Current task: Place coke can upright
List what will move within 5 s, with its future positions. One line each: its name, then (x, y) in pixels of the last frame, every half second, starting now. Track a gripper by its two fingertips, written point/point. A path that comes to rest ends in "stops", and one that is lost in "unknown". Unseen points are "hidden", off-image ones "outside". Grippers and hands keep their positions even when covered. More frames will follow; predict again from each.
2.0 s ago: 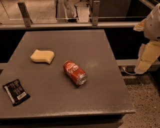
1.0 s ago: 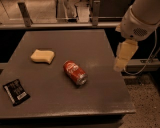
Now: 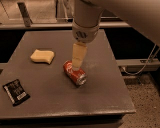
red coke can: (75, 72) (75, 72) (75, 72) (75, 72) (75, 72) (75, 72) (75, 72) (75, 72) (76, 71) (75, 67) (74, 62)
robot gripper: (76, 68)/(82, 33) (73, 67)/(83, 33) (68, 68)/(84, 36) (63, 70)/(84, 41) (60, 72)/(85, 44) (57, 75)/(84, 48) (56, 77)/(83, 52) (63, 76)/(79, 60) (67, 74)/(78, 61) (64, 69)/(76, 56) (60, 63)/(72, 52)

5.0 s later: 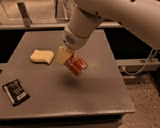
red coke can: (74, 62) (75, 62) (75, 62) (76, 60) (77, 58) (76, 56) (74, 56) (73, 57) (72, 57) (74, 59) (76, 61)
robot gripper: (60, 63)/(72, 52) (60, 63)/(72, 51) (61, 64)/(72, 51) (63, 60)/(73, 48) (64, 57)/(73, 45) (65, 55)/(73, 42) (64, 55)/(70, 41) (65, 56)/(69, 42) (64, 56)/(68, 42) (67, 59)/(71, 45) (71, 61)/(74, 47)

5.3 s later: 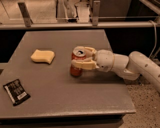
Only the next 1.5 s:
robot gripper: (73, 62)/(76, 49) (75, 70)/(78, 46) (78, 73)/(83, 42) (80, 73)/(86, 40)

